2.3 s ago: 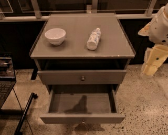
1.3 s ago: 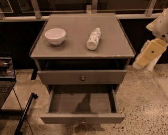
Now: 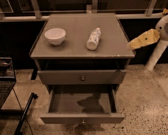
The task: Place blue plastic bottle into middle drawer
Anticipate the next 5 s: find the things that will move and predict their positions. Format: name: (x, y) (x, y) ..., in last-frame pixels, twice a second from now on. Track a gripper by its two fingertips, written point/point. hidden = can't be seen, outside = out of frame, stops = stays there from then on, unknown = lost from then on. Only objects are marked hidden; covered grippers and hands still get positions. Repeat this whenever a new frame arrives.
robot gripper with yellow fingers: (128, 47)/(161, 34) (119, 44)/(149, 33) (109, 41)/(138, 33) (103, 39)/(130, 32) (103, 38)/(130, 32) (93, 32)/(120, 28) (86, 29)/(112, 25) (82, 28)/(107, 26) (78, 31)/(103, 29) (78, 35)/(103, 32) (81, 37)/(102, 34)

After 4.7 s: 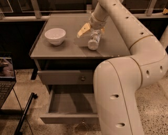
clear plastic bottle with blue-white label: (95, 39) (96, 40) (96, 41) (97, 41) (98, 40) (104, 40) (109, 43) (108, 43) (105, 44) (104, 46) (108, 49)
robot gripper with yellow fingers: (78, 36)/(103, 33) (82, 38)/(101, 34) (86, 40)/(99, 35) (88, 39)/(99, 35) (89, 38)/(98, 34) (93, 39)/(102, 33) (98, 41)/(105, 35) (97, 41)/(103, 35) (94, 42)/(100, 36) (93, 45)/(98, 37) (94, 48)/(101, 39)

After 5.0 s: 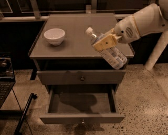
clear plastic bottle with blue-white label: (108, 49) (110, 59) (109, 63) (109, 73) (109, 88) (106, 95) (103, 103) (101, 105) (99, 105) (99, 104) (97, 100)
robot gripper with yellow fingers: (94, 48)/(101, 39) (97, 58)/(103, 48) (96, 61)/(103, 52) (97, 70)/(103, 62) (98, 84)/(104, 77) (95, 92)/(102, 86) (93, 100)/(99, 94) (91, 102)/(98, 97) (90, 102)/(96, 97) (90, 100)/(97, 95) (89, 97)/(95, 92)

